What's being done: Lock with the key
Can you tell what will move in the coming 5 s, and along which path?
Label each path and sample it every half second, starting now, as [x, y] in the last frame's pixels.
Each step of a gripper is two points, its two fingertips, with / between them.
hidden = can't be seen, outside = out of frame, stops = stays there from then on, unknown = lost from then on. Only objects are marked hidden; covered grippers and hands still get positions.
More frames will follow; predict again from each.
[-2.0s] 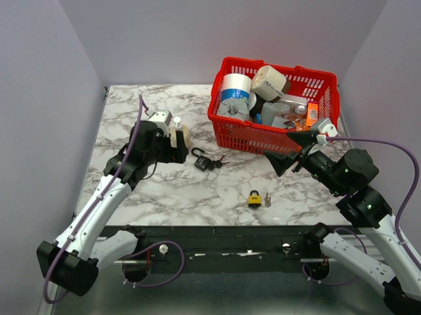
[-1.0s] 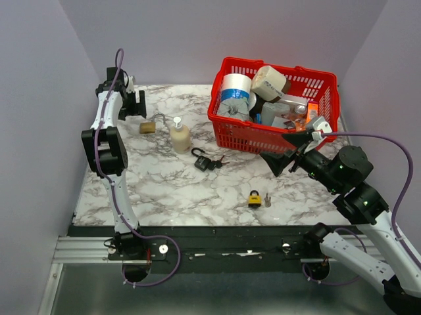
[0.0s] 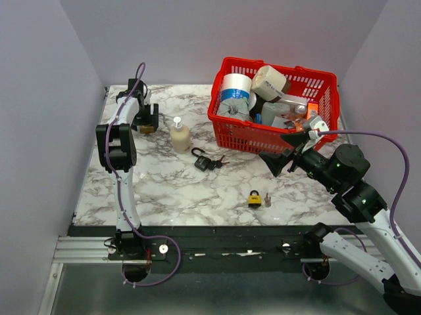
large brass padlock: [151, 125] [149, 126] [142, 131] [146, 140] [172, 156] [199, 170] [207, 169] [215, 181] [218, 186] [219, 204] [213, 209]
small silver key: hidden [146, 135] [138, 141] [137, 155] hidden hidden hidden [201, 193] [205, 197] [206, 218] [204, 224]
robot's left gripper: [136, 130]/[154, 130] [139, 129]/[153, 129] [133, 136]/[147, 135] [132, 145]/[148, 146] [151, 155]/[165, 164] [183, 169]/[192, 181] [195, 166]/[203, 179] [201, 166]/[209, 185] [203, 161]/[206, 185] [203, 174]/[192, 198] [213, 198]/[199, 206]
robot's right gripper: [260, 151]/[280, 135] [260, 151]/[279, 135] [254, 152]/[273, 138] [244, 162]/[257, 143] [237, 173]/[240, 148] [225, 181]/[222, 156] [219, 176]/[217, 165] [221, 172]/[221, 172] [229, 178]/[229, 178] [228, 193]/[228, 193] [221, 201]/[221, 201]

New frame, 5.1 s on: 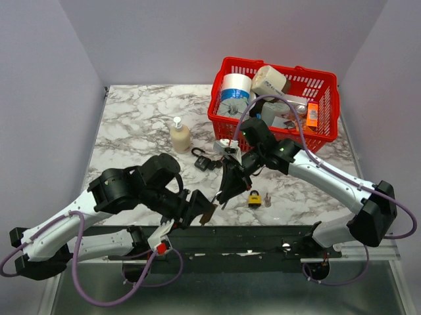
large brass padlock: [212, 210] [209, 217] [211, 218] [214, 216] [211, 204] [208, 185] [211, 179] [215, 177] [217, 177] [220, 178] [221, 179]
small silver key: [203, 225] hidden [207, 235] [216, 234] [222, 217] [226, 188] hidden [234, 177] hidden hidden hidden
robot's left gripper: [214, 210]/[202, 214] [217, 216]/[206, 217] [215, 217]/[209, 217] [215, 217]/[211, 218] [210, 205]/[208, 208] [209, 178]/[209, 183] [216, 177]/[216, 181] [217, 178]/[218, 182] [217, 178]/[218, 183] [204, 168]/[206, 188] [210, 173]/[211, 185]
robot's right gripper: [218, 201]/[218, 201] [215, 205]/[215, 205] [213, 206]/[213, 206] [219, 204]/[205, 189] [227, 175]/[225, 155] [239, 192]/[238, 166] [225, 195]/[222, 174] [222, 184]/[221, 174] [219, 182]/[219, 178] [224, 183]/[224, 179] [223, 184]/[223, 179]

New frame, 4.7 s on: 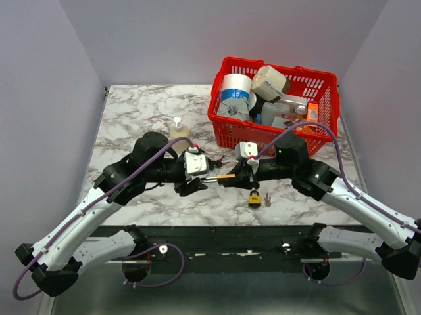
large brass padlock: [220, 179] [221, 179] [221, 179] [217, 184] [219, 183] [220, 185] [220, 188] [220, 190] [219, 191] [220, 177] [224, 146]
robot's left gripper: [205, 170]/[208, 187] [210, 175]/[211, 188] [213, 185]/[213, 185] [208, 189]/[208, 190] [211, 188]/[211, 189] [213, 190]/[213, 190] [215, 194]/[215, 195] [216, 198]/[216, 198] [216, 200]/[216, 201] [214, 173]/[219, 190] [193, 139]/[207, 158]
robot's right gripper: [223, 183]/[223, 178] [223, 183]/[223, 179] [223, 183]/[223, 179] [227, 190]/[226, 176] [225, 188]/[225, 183] [226, 187]/[225, 183] [226, 192]/[225, 188] [226, 194]/[226, 190] [223, 198]/[223, 194] [224, 184]/[224, 180] [227, 162]/[228, 158]

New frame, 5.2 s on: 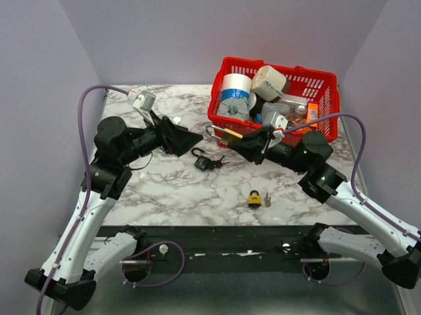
large brass padlock: [225, 135] [206, 120] [200, 114] [197, 115] [195, 116] [195, 117] [195, 124] [195, 128] [195, 128] [195, 128] [191, 126]
small silver key: hidden hidden hidden hidden hidden hidden [211, 137] [211, 138] [210, 139] [210, 140] [212, 147]
robot's left gripper: [189, 129]/[203, 136] [191, 118]/[197, 112] [195, 121]/[198, 112] [198, 118]/[199, 109] [201, 122]/[203, 114] [201, 122]/[203, 115] [200, 130]/[204, 125] [200, 132]/[205, 128] [200, 132]/[205, 129] [199, 132]/[205, 128] [193, 129]/[200, 124]
robot's right gripper: [228, 142]/[230, 138] [207, 126]/[210, 122] [202, 122]/[205, 118] [198, 123]/[201, 119] [197, 123]/[199, 120] [196, 125]/[199, 121] [202, 136]/[212, 119] [212, 146]/[216, 138] [207, 141]/[210, 136] [207, 139]/[207, 139] [216, 149]/[216, 149]

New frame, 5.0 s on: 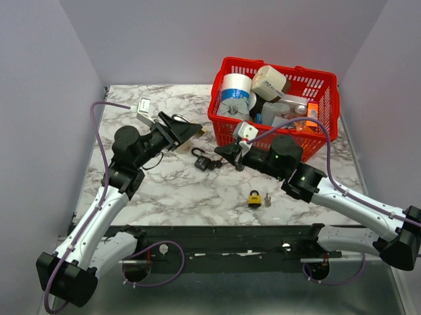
large brass padlock: [191, 126] [184, 127] [180, 128] [179, 130] [177, 135] [179, 141] [195, 180] [213, 197] stops
small silver key: [212, 147] [227, 177] [239, 194] [237, 195] [236, 200] stops
robot's left gripper: [194, 130]/[200, 125] [182, 131]/[190, 125] [180, 132]/[188, 125] [179, 134]/[188, 128] [176, 139]/[186, 132] [178, 144]/[187, 138] [192, 183]/[203, 177] [210, 203]/[224, 196] [210, 206]/[225, 199] stops
robot's right gripper: [215, 149]/[215, 149] [231, 182]/[231, 182] [240, 196]/[240, 196] [238, 197]/[238, 197] [238, 203]/[239, 203] [231, 200]/[240, 201] [218, 169]/[233, 162] [233, 155]/[252, 141] [240, 148]/[261, 131] [242, 150]/[263, 134] [243, 151]/[263, 135]

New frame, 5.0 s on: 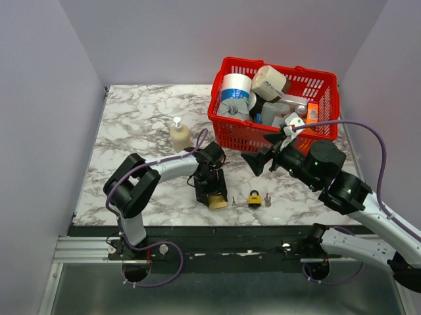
black padlock: hidden hidden hidden [201, 160] [201, 160] [201, 161] [200, 162] [199, 163] [196, 155] [186, 135] [182, 133]
bunch of black-headed keys: [217, 163] hidden [217, 163] [217, 163] [217, 163] [217, 164] [215, 165] [214, 166] [209, 162] [198, 155] [194, 154]
robot's left gripper: [211, 205]/[226, 201] [210, 199]/[230, 193] [199, 174]/[219, 172] [187, 163]/[203, 168] [192, 163]/[206, 169] [193, 166]/[207, 171] [194, 162]/[207, 167] [193, 165]/[203, 169] [190, 154]/[200, 162] [180, 140]/[191, 150] [176, 137]/[187, 148]
robot's right gripper: [243, 151]/[263, 135] [243, 151]/[263, 135] [242, 153]/[262, 137] [244, 160]/[261, 139] [243, 162]/[260, 140] [242, 162]/[259, 141] [242, 162]/[259, 141] [243, 162]/[260, 141] [237, 162]/[252, 142] [212, 152]/[223, 135] [193, 141]/[204, 128]

